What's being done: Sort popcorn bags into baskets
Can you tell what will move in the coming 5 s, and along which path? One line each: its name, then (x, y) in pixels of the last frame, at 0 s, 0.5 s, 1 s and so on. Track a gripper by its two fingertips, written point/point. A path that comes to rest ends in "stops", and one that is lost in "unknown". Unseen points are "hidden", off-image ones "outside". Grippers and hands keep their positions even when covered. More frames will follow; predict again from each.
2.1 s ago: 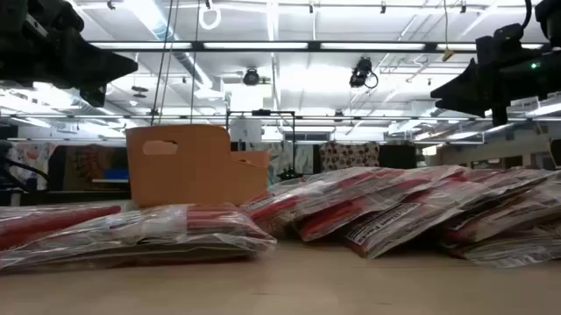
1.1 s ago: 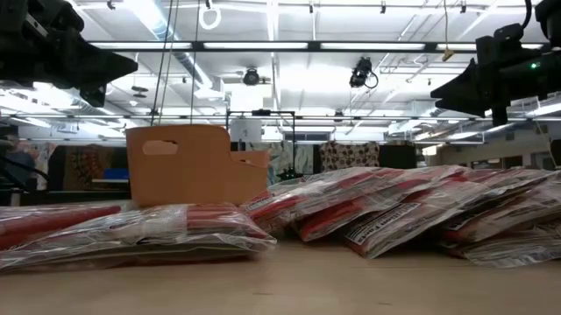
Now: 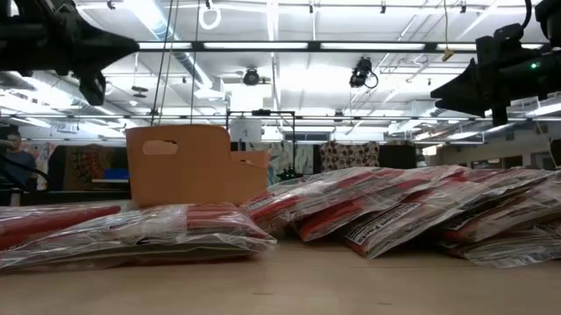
red popcorn bag: (333, 196) (333, 196) (333, 196) (333, 196) (333, 196) (333, 196) (333, 196) (333, 196) (330, 196) (318, 196) (308, 189)
red popcorn bag: (140, 237) (140, 237) (140, 237) (140, 237) (140, 237) (140, 237) (140, 237) (140, 237) (135, 237) (115, 238) (115, 238)
robot's left gripper: (136, 42)/(136, 41) outside (191, 25)/(188, 18) (273, 124)/(271, 114) (292, 119)/(291, 111) (289, 135)/(293, 124) (311, 152)/(316, 146) (313, 180)/(315, 162) (307, 202)/(306, 185) (306, 207)/(304, 193) (302, 205)/(302, 202)
robot's right gripper: (430, 96)/(435, 105) (430, 96)/(435, 105) (430, 96)/(435, 105) (430, 96)/(435, 105) (430, 96)/(435, 105) (428, 76)/(431, 88) (429, 57)/(429, 69) (429, 52)/(427, 63) stops

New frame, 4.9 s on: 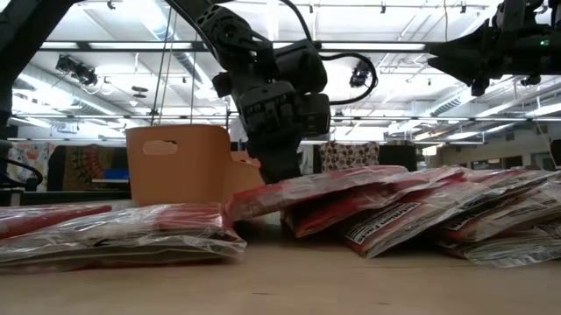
red popcorn bag: (313, 190) (292, 185) (291, 159) (294, 105) (244, 89) (223, 109) (196, 121) (170, 133) (178, 153) hidden hidden
red popcorn bag: (366, 199) (352, 204) (341, 203) (324, 205) (315, 207) stops
robot's left gripper: (304, 204)/(303, 199) (308, 176)/(308, 176) (312, 103)/(312, 102) (290, 45)/(290, 45) (253, 36)/(253, 35) (225, 74)/(225, 74) (196, 72)/(196, 72) (175, 85)/(174, 85) (198, 115)/(195, 116) (216, 97)/(210, 100) (254, 84)/(253, 73)

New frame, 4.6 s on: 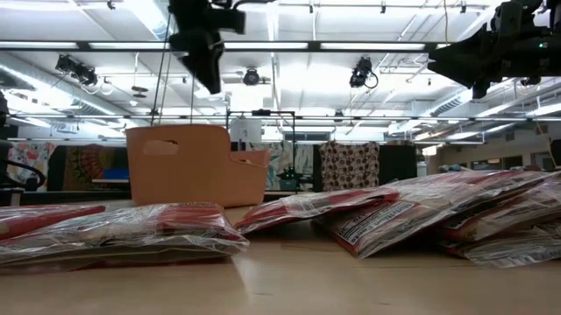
red popcorn bag: (315, 207) (315, 207) (315, 207) (315, 207) (315, 207) (315, 207) (312, 208) (308, 209) (301, 194) (300, 128) (267, 119)
red popcorn bag: (426, 208) (426, 208) (426, 208) (426, 208) (426, 208) (426, 208) (426, 208) (427, 208) (426, 209) (410, 210) (406, 211)
red popcorn bag: (116, 238) (116, 238) (116, 238) (116, 238) (116, 238) (116, 238) (116, 238) (115, 238) (110, 238) (100, 239) (100, 239)
robot's left gripper: (220, 92)/(218, 94) (253, 89)/(251, 78) (253, 86)/(248, 62) (295, 144)/(295, 135) (350, 137)/(370, 131) (374, 126)/(418, 150) (334, 172)/(352, 225) (317, 197)/(329, 238) (317, 197)/(320, 200) (314, 45)/(315, 44) (286, 28)/(287, 27)
robot's right gripper: (427, 57)/(427, 67) (426, 59)/(426, 68) (425, 49)/(425, 59) (417, 62)/(416, 73) (416, 68)/(415, 79) stops

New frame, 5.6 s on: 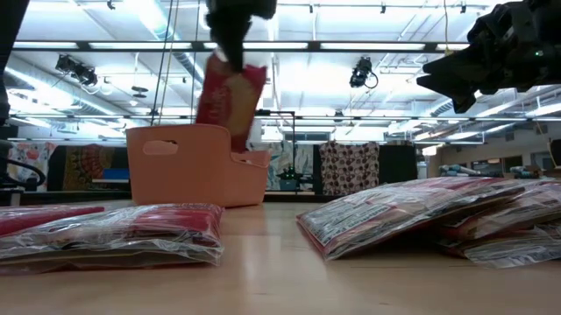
red popcorn bag: (227, 108) (199, 111) (197, 125) (205, 144) (205, 150) (205, 153) (205, 154) (204, 152) (199, 136) (197, 139) (195, 141)
robot's left gripper: (238, 74)/(238, 74) (211, 80)/(211, 79) (209, 94)/(208, 93) (212, 99)/(207, 96) (228, 96)/(226, 91) (248, 75)/(248, 75) (255, 109)/(253, 121) (237, 124)/(236, 128) (228, 103)/(227, 103) (221, 99)/(221, 98) (220, 109)/(220, 109)

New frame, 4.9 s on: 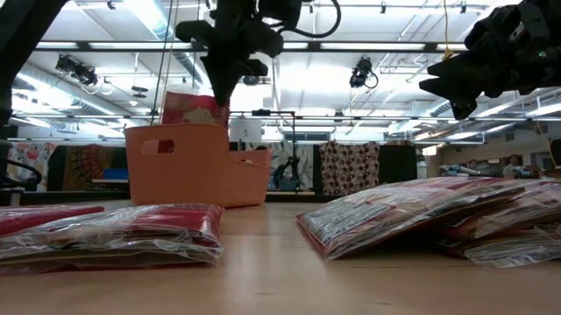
red popcorn bag: (401, 213) (401, 213) (401, 213) (401, 213) (401, 213) (401, 213) (401, 213) (393, 215) (374, 217) (328, 160) (283, 103)
red popcorn bag: (501, 211) (501, 211) (501, 211) (501, 211) (501, 211) (501, 211) (501, 211) (501, 211) (505, 214) (491, 212) (476, 211)
robot's left gripper: (220, 107)/(220, 107) (218, 130)/(216, 130) (235, 142)/(228, 144) (299, 123)/(304, 122) (422, 127)/(446, 116) (475, 97)/outside (466, 120)/outside (407, 200)/(458, 251) (400, 218)/(420, 240) (365, 110)/(366, 110) (305, 26)/(305, 25)

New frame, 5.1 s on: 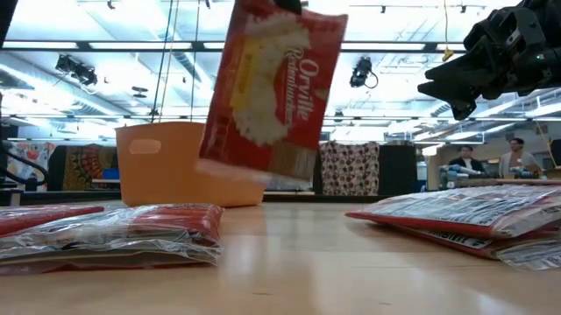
red popcorn bag: (273, 92) (268, 49) (226, 50) (177, 72) (168, 91) (181, 109) (195, 123) (203, 149) (207, 172) hidden hidden
robot's left gripper: (297, 16)/(297, 15) outside (233, 6)/(233, 5) (196, 36)/(196, 36) (181, 73)/(180, 73) (203, 80)/(203, 80) (213, 92)/(213, 92) (224, 121)/(224, 121) (223, 120)/(221, 122) (267, 106)/(269, 103) (270, 80)/(269, 80)
robot's right gripper: (423, 77)/(416, 90) (423, 77)/(416, 90) (423, 77)/(416, 90) (423, 78)/(416, 90) (423, 77)/(416, 90) (423, 77)/(416, 90) (423, 77)/(416, 90) (424, 77)/(417, 89) (425, 76)/(417, 89) (425, 77)/(417, 90) (419, 115)/(418, 121)

